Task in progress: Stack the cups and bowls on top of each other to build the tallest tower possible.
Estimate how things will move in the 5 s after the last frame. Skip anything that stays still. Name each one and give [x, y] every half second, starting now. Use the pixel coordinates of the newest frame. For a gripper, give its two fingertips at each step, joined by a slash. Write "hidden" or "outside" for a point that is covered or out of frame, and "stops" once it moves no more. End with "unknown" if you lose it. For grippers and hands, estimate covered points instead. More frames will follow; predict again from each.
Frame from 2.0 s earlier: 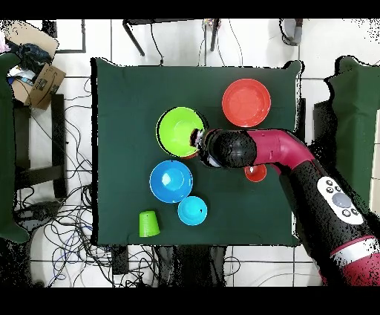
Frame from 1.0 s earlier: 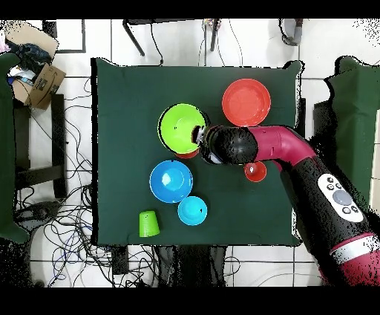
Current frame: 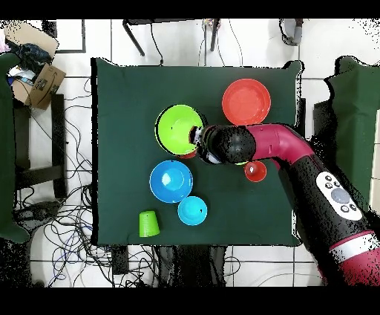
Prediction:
large green bowl: [180, 130] [179, 133] [177, 132] [177, 132] [176, 131] [178, 131] [181, 131] [182, 134] [177, 138] [173, 141] [173, 142]
gripper: [199, 133]/[199, 133] [198, 137]/[198, 137] [196, 136]/[196, 136] [196, 135]/[196, 135] [196, 135]/[196, 135] [196, 135]/[196, 135] [201, 135]/[201, 135] [201, 138]/[201, 138] [196, 142]/[196, 142] [193, 144]/[193, 144] [192, 145]/[192, 145]

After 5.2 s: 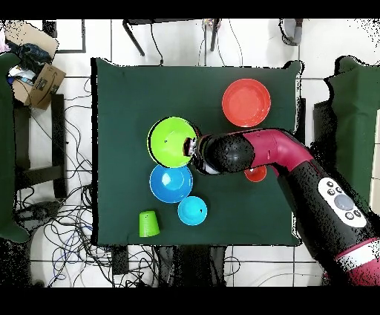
large green bowl: [173, 142] [172, 143] [172, 145] [171, 147] [170, 147] [172, 144] [176, 137] [178, 132] [179, 129] [179, 132] [174, 140]
gripper: [192, 145]/[192, 145] [192, 146]/[192, 146] [191, 148]/[191, 148] [191, 149]/[191, 149] [188, 149]/[188, 149] [191, 145]/[191, 145] [195, 138]/[195, 138] [197, 134]/[197, 134] [198, 132]/[198, 132] [198, 135]/[198, 135] [192, 137]/[203, 139]

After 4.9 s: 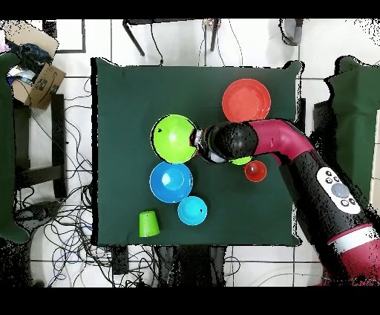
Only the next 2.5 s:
large green bowl: [175, 139] [174, 147] stops
gripper: [193, 137]/[203, 139] [191, 138]/[202, 141] [189, 140]/[200, 142] [190, 140]/[201, 143] [192, 142]/[204, 145] [192, 144]/[205, 147]

